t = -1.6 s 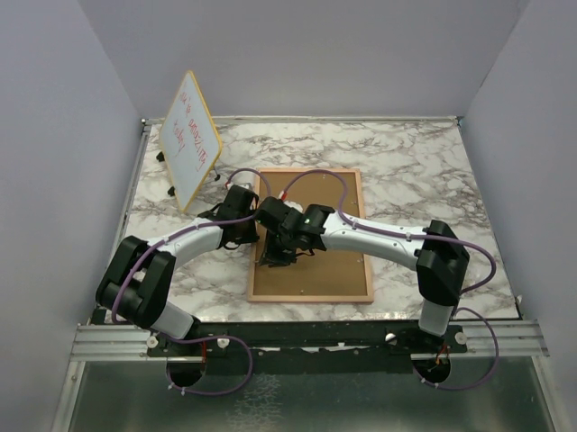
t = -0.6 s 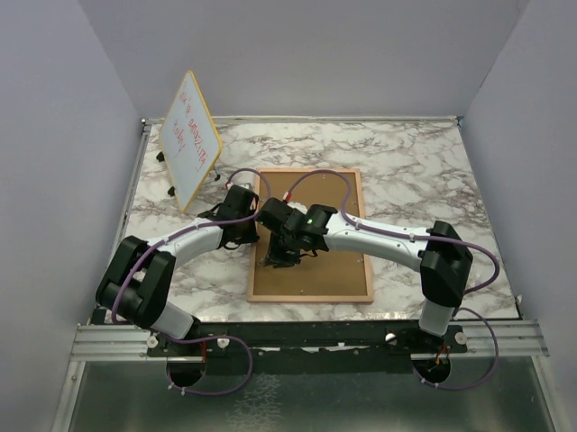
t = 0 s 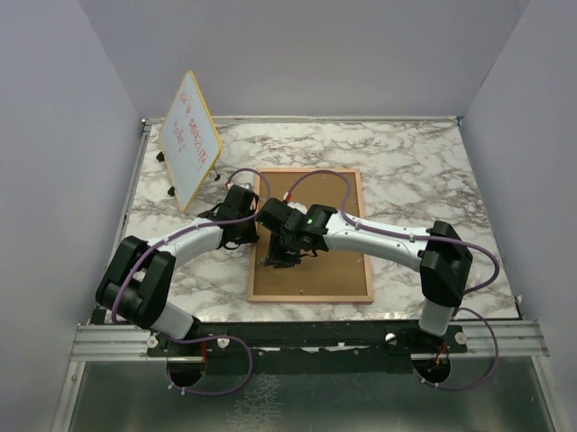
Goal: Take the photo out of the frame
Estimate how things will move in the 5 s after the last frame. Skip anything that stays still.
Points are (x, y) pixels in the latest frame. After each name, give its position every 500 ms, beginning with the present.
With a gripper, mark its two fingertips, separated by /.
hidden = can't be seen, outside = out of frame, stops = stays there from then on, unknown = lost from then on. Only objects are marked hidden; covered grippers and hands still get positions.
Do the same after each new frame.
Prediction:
red and blue screwdriver: (280, 262) (279, 261) (277, 261) (278, 262) (279, 262) (292, 266) (310, 273) (319, 283) (320, 285) (322, 287) (321, 290)
robot's left gripper: (254, 238)/(257, 238) (254, 238)/(257, 238) (254, 238)/(257, 238) (254, 238)/(257, 238) (254, 238)/(257, 238) (254, 238)/(257, 238) (248, 242)/(261, 240) (245, 262)/(259, 258) (247, 270)/(258, 268) stops
robot's right gripper: (268, 265)/(273, 266) (265, 264)/(270, 265) (265, 265)/(271, 266) (266, 265)/(272, 266) (267, 265)/(272, 267) (276, 267)/(282, 268) (304, 274)/(309, 273) (314, 288)/(319, 286) (312, 291)/(317, 289) (315, 294)/(320, 292) (315, 296)/(320, 294)

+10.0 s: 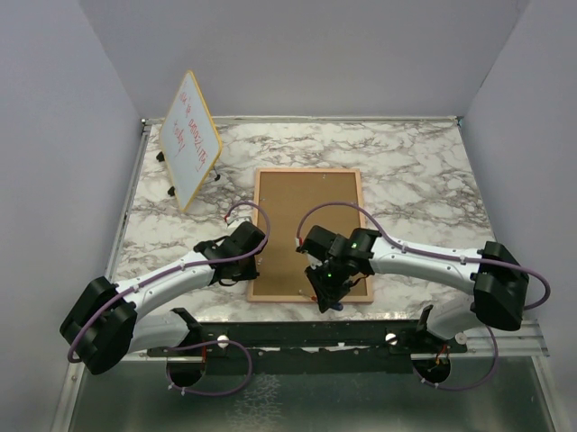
red and blue screwdriver: (322, 301) (320, 298) (323, 296) (331, 297) (321, 293) (317, 292) (315, 292) (315, 292) (316, 292) (317, 287) (313, 284)
robot's right gripper: (323, 309)/(327, 306) (322, 304)/(326, 302) (320, 297)/(324, 294) (336, 305)/(340, 302) (325, 300)/(329, 297) (321, 303)/(325, 301) (316, 299)/(320, 297) (317, 298)/(321, 296) (320, 299)/(324, 297) (323, 296)/(327, 294) (317, 293)/(321, 291)

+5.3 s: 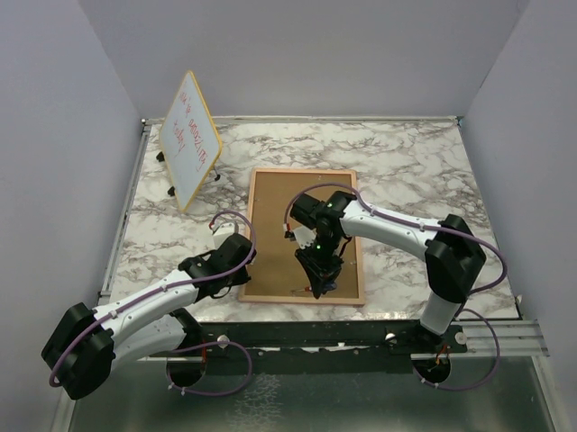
red and blue screwdriver: (314, 288) (314, 290) (315, 293) (318, 294) (320, 291) (322, 281) (310, 276) (310, 279) (314, 283) (314, 278) (312, 263)
robot's left gripper: (242, 273)/(245, 272) (242, 273)/(245, 272) (242, 273)/(245, 272) (242, 273)/(245, 272) (242, 273)/(245, 273) (234, 274)/(249, 271) (245, 239)/(276, 242) (281, 239)/(294, 266) (297, 266)/(296, 289) (295, 281)/(295, 281) (297, 264)/(297, 264)
robot's right gripper: (317, 296)/(321, 294) (318, 299)/(322, 297) (319, 301)/(323, 299) (325, 302)/(329, 299) (326, 300)/(330, 298) (328, 292)/(333, 289) (313, 287)/(317, 284) (313, 290)/(315, 287) (310, 293)/(311, 290) (309, 295)/(310, 292) (309, 267)/(324, 253)

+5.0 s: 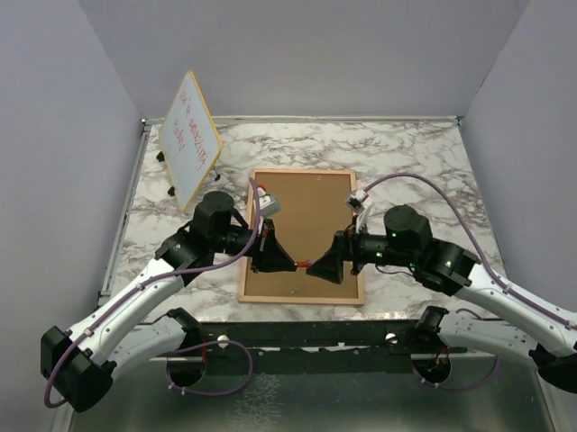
red and blue screwdriver: (312, 265) (315, 246) (316, 239) (315, 240) (320, 238) (335, 249) (347, 255) (359, 260) hidden hidden hidden
robot's left gripper: (297, 265)/(297, 265) (305, 241)/(305, 241) (305, 242)/(305, 242) (303, 244)/(303, 244) (285, 224)/(301, 238) (223, 243)/(254, 238) (214, 257)/(244, 247) (223, 265)/(249, 257) (232, 266)/(254, 260) (237, 265)/(251, 261) (243, 266)/(249, 264)
robot's right gripper: (308, 270)/(323, 256) (313, 246)/(322, 237) (319, 240)/(321, 233) (319, 241)/(320, 238) (322, 237)/(324, 236) (339, 248)/(343, 248) (353, 247)/(358, 248) (357, 261)/(363, 261) (354, 259)/(359, 259) (358, 262)/(364, 263) (360, 264)/(366, 265)

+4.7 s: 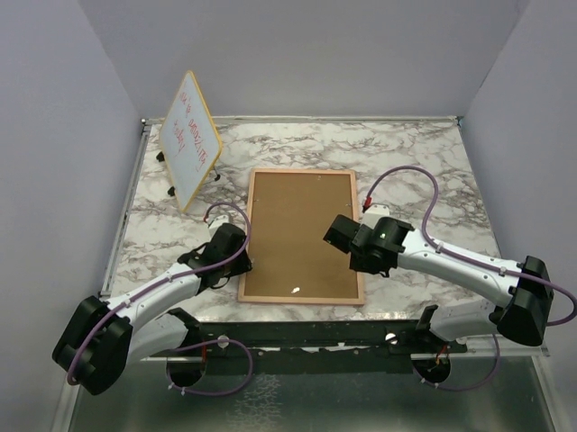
robot's right gripper: (360, 264)/(365, 264) (360, 262)/(365, 263) (359, 260)/(365, 261) (360, 256)/(365, 257) (360, 253)/(366, 254) (362, 249)/(368, 250) (356, 241)/(361, 241) (359, 241)/(364, 241) (363, 247)/(368, 248) (361, 245)/(366, 245) (358, 243)/(364, 244)

